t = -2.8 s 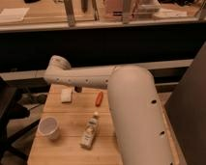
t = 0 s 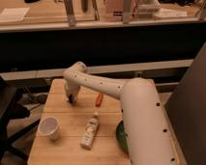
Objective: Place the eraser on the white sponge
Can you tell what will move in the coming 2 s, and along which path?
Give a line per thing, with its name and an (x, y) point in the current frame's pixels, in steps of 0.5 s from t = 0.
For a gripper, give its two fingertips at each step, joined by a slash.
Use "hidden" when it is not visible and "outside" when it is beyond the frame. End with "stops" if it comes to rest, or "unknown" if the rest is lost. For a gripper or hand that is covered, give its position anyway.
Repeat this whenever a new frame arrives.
robot's right gripper: (72, 97)/(70, 97) (74, 96)/(71, 96) (77, 95)/(69, 96) (81, 95)/(63, 95) (81, 91)/(62, 92)

